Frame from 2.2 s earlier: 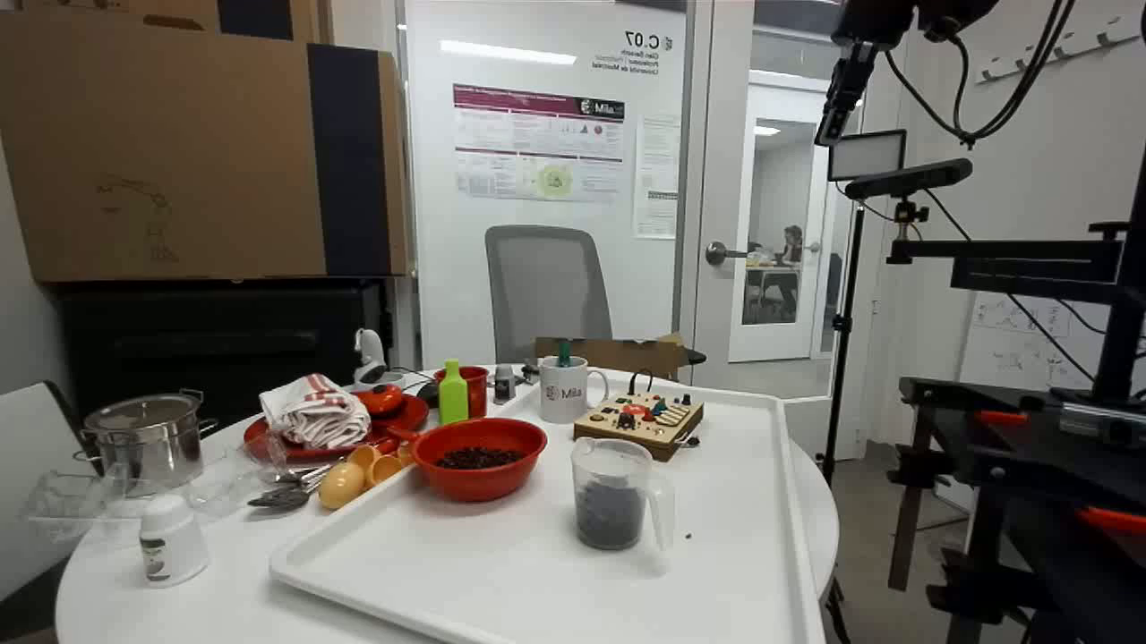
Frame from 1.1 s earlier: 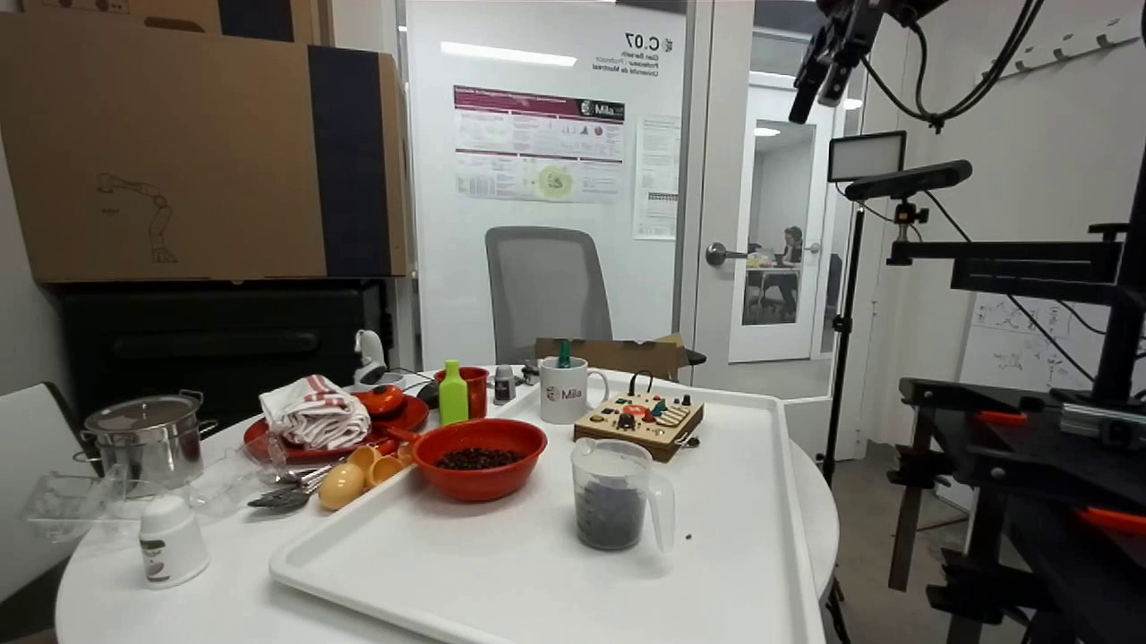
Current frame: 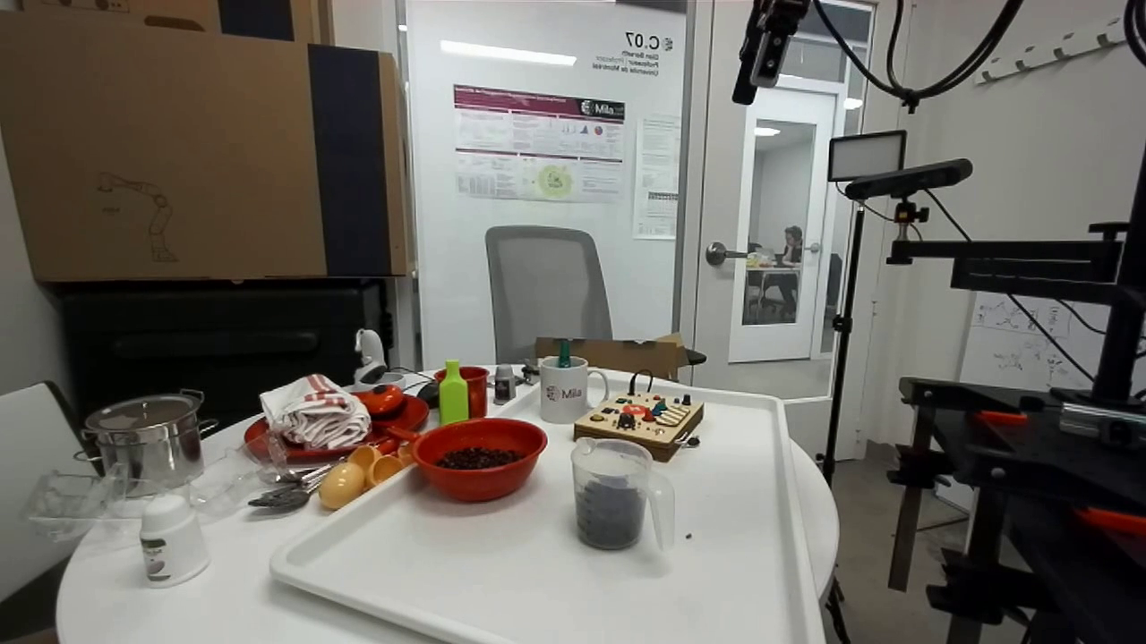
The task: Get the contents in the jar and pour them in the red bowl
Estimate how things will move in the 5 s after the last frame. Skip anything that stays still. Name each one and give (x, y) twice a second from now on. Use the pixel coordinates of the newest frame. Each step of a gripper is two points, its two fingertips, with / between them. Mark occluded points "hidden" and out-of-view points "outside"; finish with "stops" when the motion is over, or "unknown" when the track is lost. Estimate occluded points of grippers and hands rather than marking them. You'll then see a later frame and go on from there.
gripper: (739, 101)/(757, 87) (752, 117)/(750, 85) (734, 175)/(691, 164) (764, 249)/(707, 275) (766, 261)/(711, 286) (765, 318)/(710, 343) (733, 362)/(677, 395) (688, 403)/(626, 443) (683, 413)/(620, 453) (694, 435)/(638, 467) (702, 442)/(651, 480)

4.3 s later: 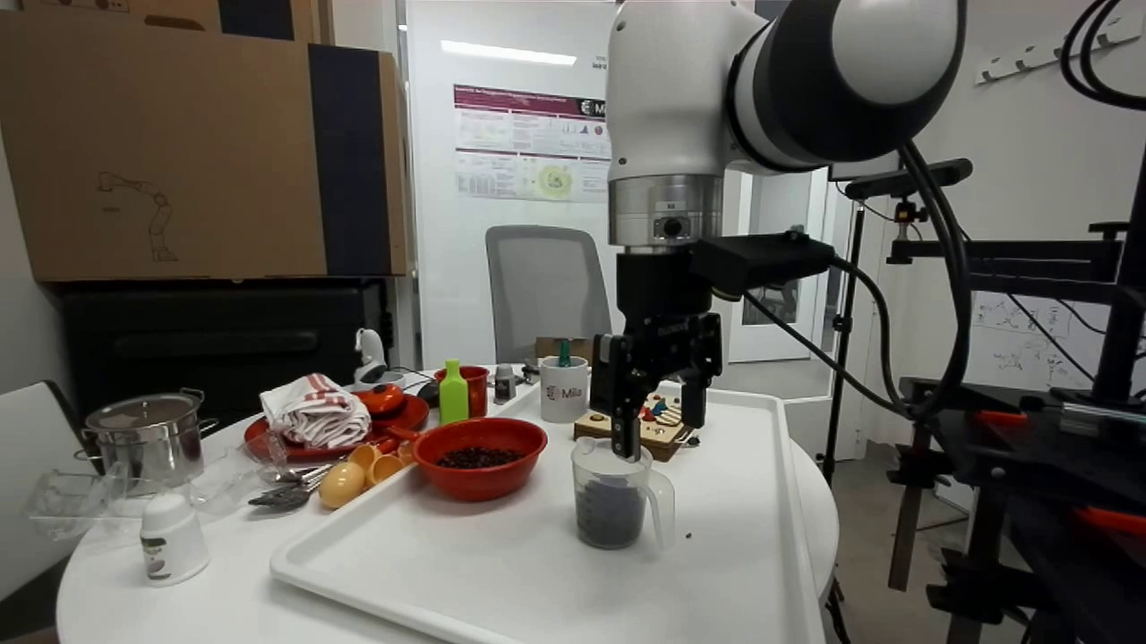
clear plastic measuring cup: (614, 495) (614, 495) (614, 495) (614, 495) (614, 495) (614, 495) (614, 495) (614, 495) (615, 495) (619, 494) (593, 464)
gripper: (687, 428)/(626, 461) (701, 435)/(649, 471) (706, 457)/(654, 500) (691, 461)/(638, 503) (687, 479)/(632, 523) (675, 477)/(615, 515) (672, 474)/(610, 510) (676, 481)/(624, 514) (669, 501)/(651, 513) (669, 502)/(652, 514) (643, 481)/(626, 492)

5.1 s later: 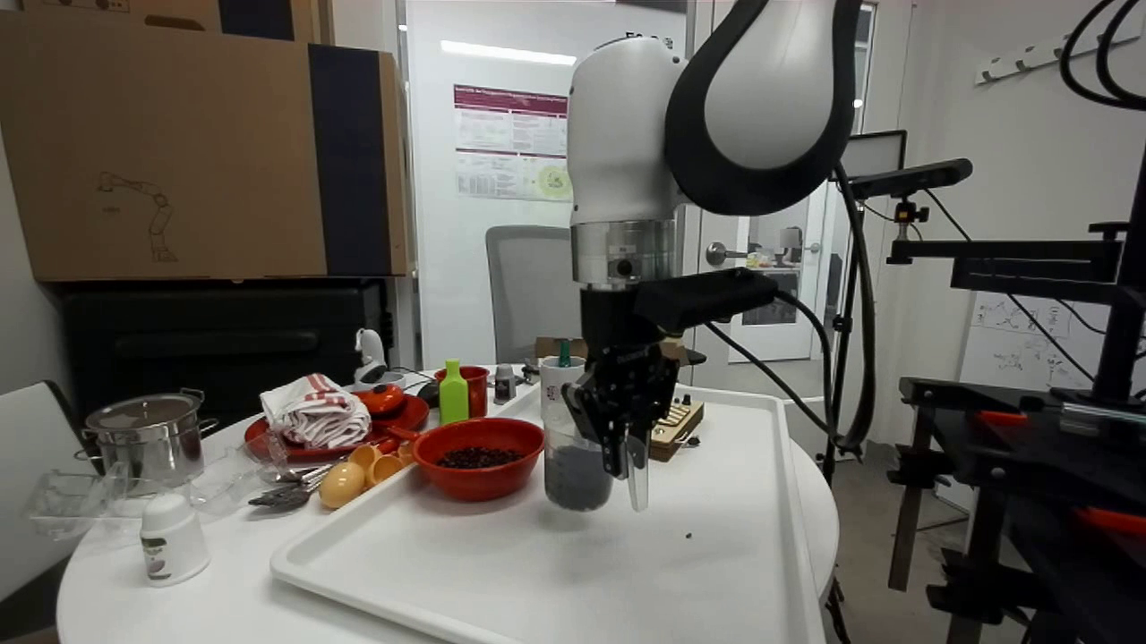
clear plastic measuring cup: (584, 454) (554, 406) (524, 359) (504, 321) (528, 327) (527, 315) (528, 310) (531, 315) (531, 327) (529, 331) (519, 327)
gripper: (634, 469)/(616, 479) (615, 399)/(601, 408) (560, 326)/(549, 335) (552, 322)/(542, 331) (577, 318)/(573, 328) (569, 295)/(571, 305) (562, 292)/(567, 303) (568, 267)/(577, 278) (548, 282)/(562, 292) (548, 293)/(564, 301) (525, 281)/(541, 289)

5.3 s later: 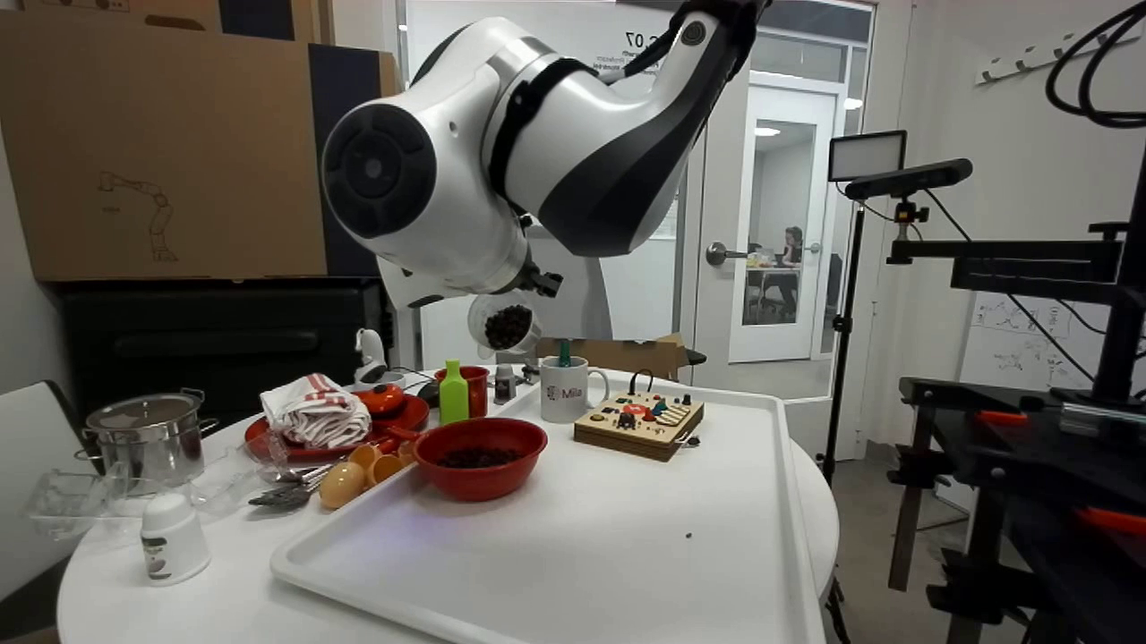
gripper: (511, 274)/(529, 282) (512, 277)/(529, 284) (524, 276)/(542, 283) (517, 266)/(536, 271) (503, 255)/(524, 260) (510, 259)/(530, 263) (504, 244)/(524, 249) (502, 236)/(523, 240) (510, 225)/(531, 230) (509, 224)/(529, 228) (502, 266)/(521, 272)

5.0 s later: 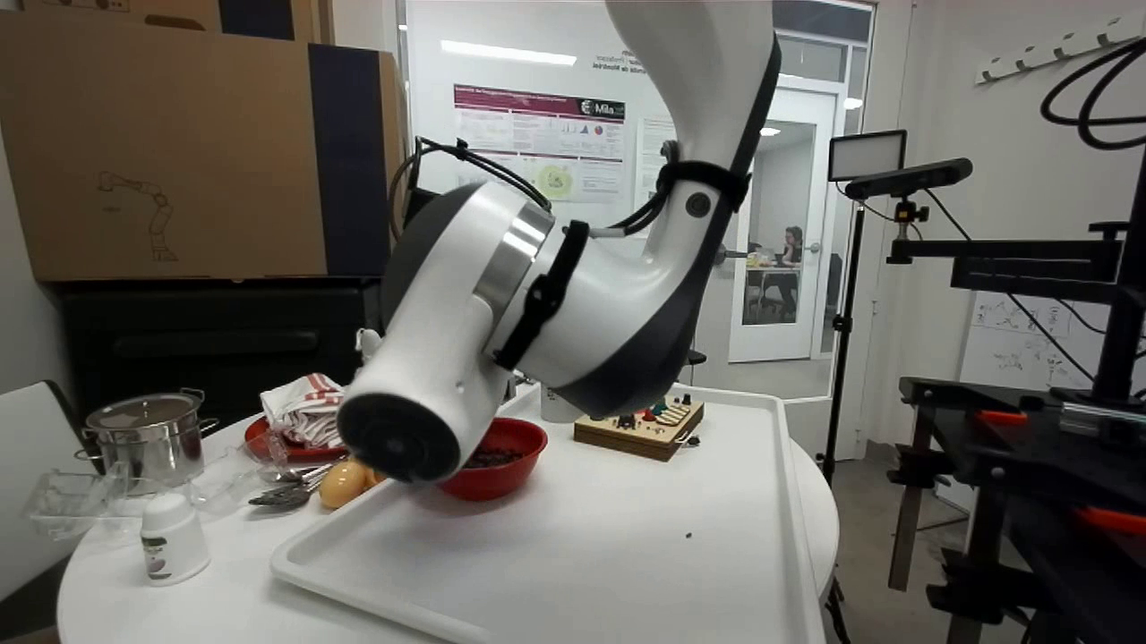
clear plastic measuring cup: hidden hidden (520, 328) (535, 337) (562, 358) (549, 375) (535, 391) (513, 395) (500, 409) (498, 420) (498, 422)
red bowl: (480, 458) (480, 458) (480, 458) (480, 458) (478, 459) (469, 465) (460, 470) (454, 473) stops
gripper: (502, 266)/(521, 272) (512, 268)/(529, 276) (535, 286)/(549, 295) (541, 294)/(556, 303) (598, 318)/(609, 327) (609, 319)/(617, 327) (587, 362)/(591, 371) (554, 378)/(553, 387) (543, 397)/(539, 405) (543, 414)/(537, 423) (545, 403)/(528, 425)

